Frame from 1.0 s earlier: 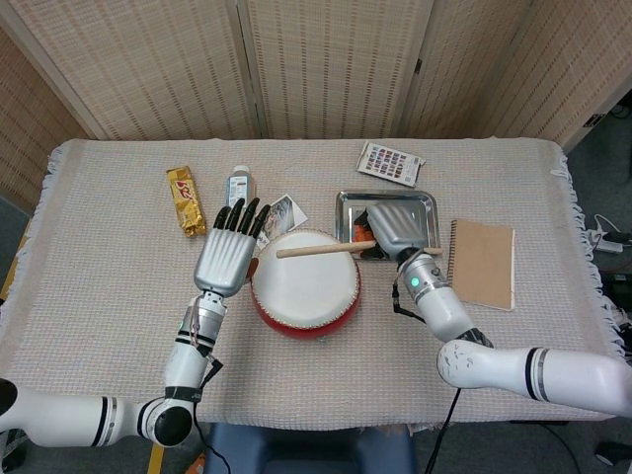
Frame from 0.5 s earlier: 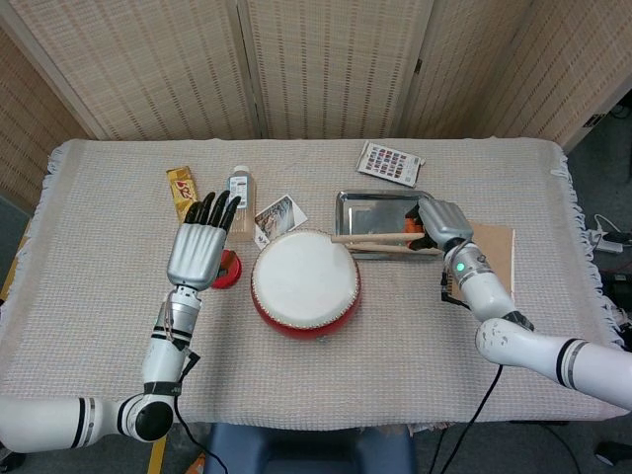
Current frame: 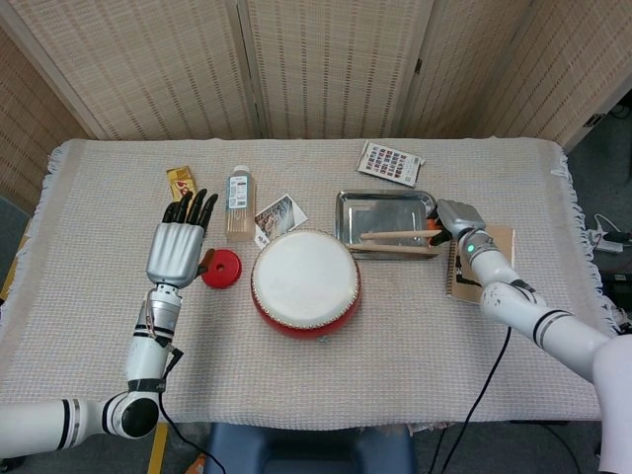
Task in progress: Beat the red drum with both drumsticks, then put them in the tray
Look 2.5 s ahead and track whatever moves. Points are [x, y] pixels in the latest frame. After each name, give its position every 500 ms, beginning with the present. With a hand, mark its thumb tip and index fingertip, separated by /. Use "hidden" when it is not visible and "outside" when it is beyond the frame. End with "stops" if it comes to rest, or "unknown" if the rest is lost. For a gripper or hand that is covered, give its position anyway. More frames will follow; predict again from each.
left robot hand: [212, 250]/[215, 196] [213, 250]/[216, 196] [215, 250]/[218, 196] [206, 248]/[207, 193] [162, 250]/[154, 194] [117, 262]/[100, 205]
right robot hand: [432, 235]/[431, 224] [424, 238]/[426, 222] [420, 237]/[419, 207] [422, 230]/[418, 191] [462, 234]/[458, 190] [524, 260]/[527, 201]

